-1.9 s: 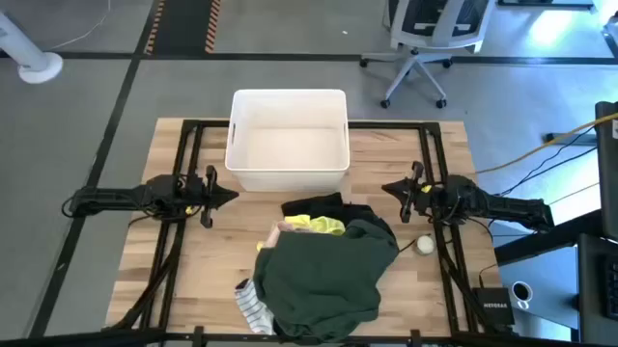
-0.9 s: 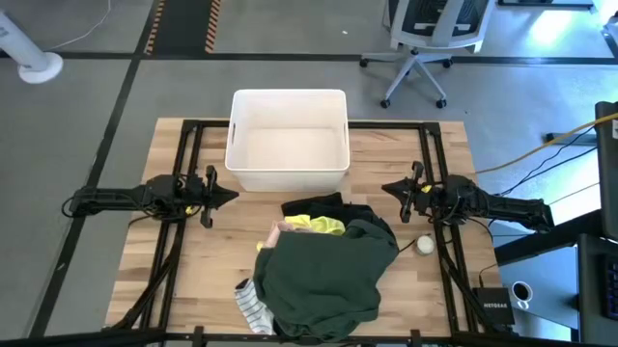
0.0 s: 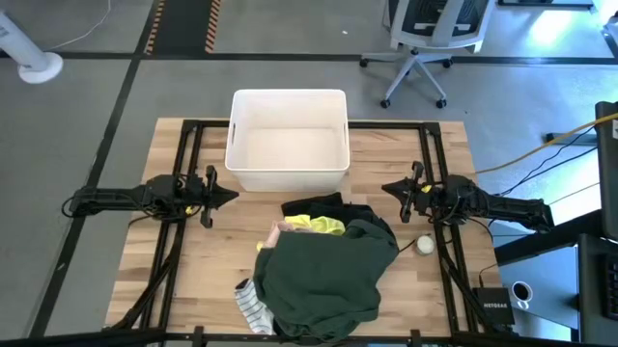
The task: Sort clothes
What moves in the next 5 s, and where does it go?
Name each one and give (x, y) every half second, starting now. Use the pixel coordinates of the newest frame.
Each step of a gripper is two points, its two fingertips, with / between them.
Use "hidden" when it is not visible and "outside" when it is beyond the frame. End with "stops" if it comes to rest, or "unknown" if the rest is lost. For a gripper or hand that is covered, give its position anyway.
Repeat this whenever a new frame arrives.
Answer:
robot's left gripper: (240, 196)/(240, 196) (240, 196)/(240, 196) (240, 196)/(240, 196) (238, 192)/(238, 192) (217, 180)/(217, 180) (247, 176)/(247, 177) (284, 204)/(283, 204) (285, 259)/(285, 259) (285, 272)/(281, 284) (293, 282)/(286, 301) (300, 277)/(293, 293)
robot's right gripper: (382, 188)/(382, 186) (382, 188)/(382, 186) (382, 188)/(382, 186) (382, 187)/(383, 185) (393, 177)/(394, 175) (401, 168)/(402, 166) (397, 165)/(398, 163) (392, 170)/(393, 168) (390, 182)/(391, 180) stops

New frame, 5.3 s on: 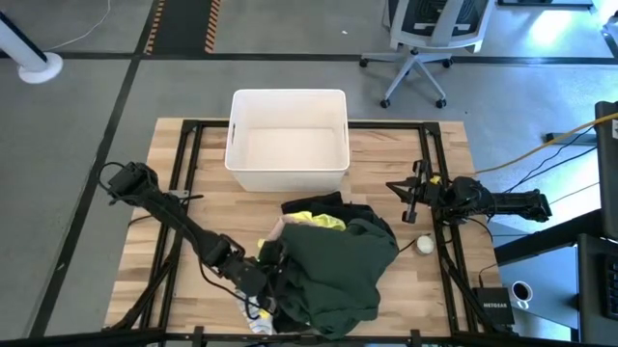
dark green sweater: (330, 274) (334, 268) (321, 242) (281, 174) (272, 129) (276, 109) (285, 139) (281, 148) stops
pink garment: (298, 239) (300, 237) hidden (298, 238) (298, 238) (298, 238) (298, 238) (298, 238) (297, 237) (291, 230) (284, 224)
robot's left gripper: (304, 266)/(299, 280) (311, 259)/(310, 260) (302, 221)/(302, 221) (266, 137)/(266, 137) (250, 74)/(251, 74) (278, 75)/(279, 76) (281, 109)/(281, 109) (272, 122)/(277, 129) (277, 123)/(284, 137) (300, 195)/(298, 212) (294, 212)/(292, 228)

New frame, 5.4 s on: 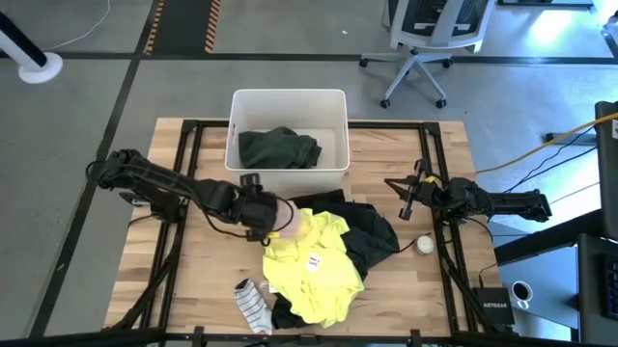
yellow shirt: (314, 266) (314, 266) (314, 266) (314, 267) (315, 272) (315, 275) (315, 276) (316, 270) (317, 241) (316, 186) (307, 144)
pink garment: (279, 219) (269, 217) (262, 215) stops
robot's left gripper: (265, 197)/(266, 212) (231, 194)/(234, 208) (284, 223)/(282, 240) (305, 241)/(301, 258) (313, 262)/(306, 277) (314, 264)/(308, 278) (312, 270)/(310, 275) (313, 267)/(312, 270) (317, 228)/(317, 230) (312, 175)/(313, 179) (292, 127)/(294, 131)

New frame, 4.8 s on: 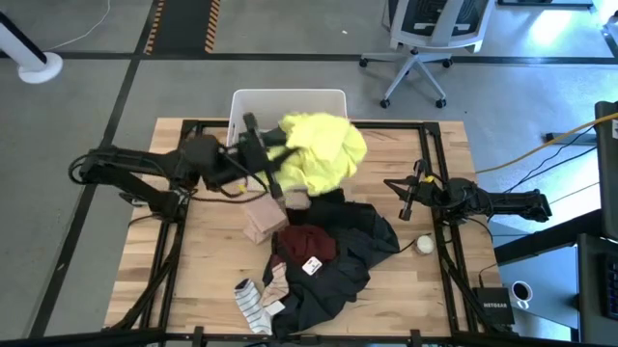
yellow shirt: (316, 152) (296, 121) (269, 130) (266, 137) stops
robot's left gripper: (302, 142)/(303, 145) (285, 99)/(287, 102) (270, 106)/(272, 108) (272, 117)/(278, 125) (267, 125)/(273, 138) (289, 183)/(289, 198) (284, 197)/(283, 211) (284, 197)/(283, 211) (291, 194)/(290, 209) (299, 218)/(296, 232) (309, 231)/(305, 243)
robot's right gripper: (384, 182)/(385, 180) (384, 182)/(385, 180) (384, 182)/(385, 180) (384, 183)/(384, 182) (384, 184)/(384, 182) (384, 184)/(385, 182) (380, 194)/(380, 192) (370, 198)/(370, 196) (351, 199)/(352, 197) (339, 216)/(340, 214) (346, 230)/(346, 228)

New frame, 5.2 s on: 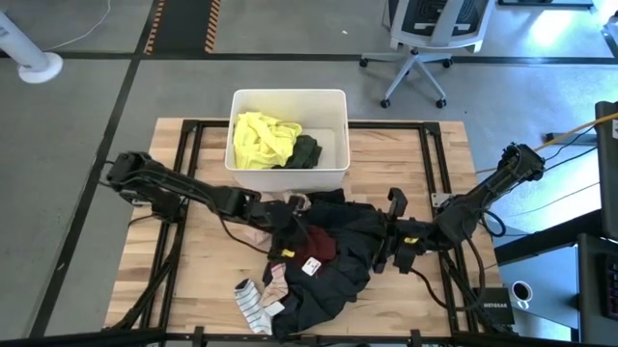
maroon garment: (307, 247) (304, 243) (301, 239) (283, 180) (266, 115) (268, 113) (275, 131) stops
robot's left gripper: (312, 231)/(307, 243) (310, 238)/(305, 249) (308, 233)/(307, 234) (288, 139)/(288, 141) (257, 69)/(258, 70) (265, 86)/(269, 90) (243, 120)/(251, 132) (252, 139)/(257, 153) (263, 161)/(267, 177) (276, 185)/(277, 202) (279, 206)/(277, 223)

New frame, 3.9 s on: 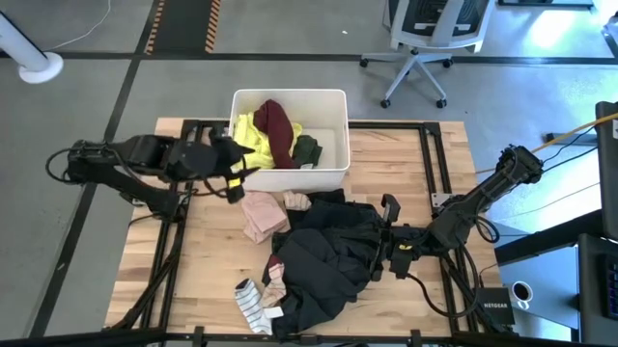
beige patterned sock: (274, 284) (274, 284) (274, 284) (274, 284) (274, 284) (274, 284) (274, 285) (275, 287) (283, 273) (285, 176) (278, 164)
robot's left gripper: (256, 153)/(261, 168) (276, 182)/(278, 198) (278, 205)/(276, 222) (286, 217)/(283, 233) (291, 230)/(286, 245) (276, 247)/(269, 261) (280, 260)/(273, 274) (280, 271)/(276, 277) (283, 258)/(282, 260) (276, 168)/(277, 170) (267, 122)/(269, 125)

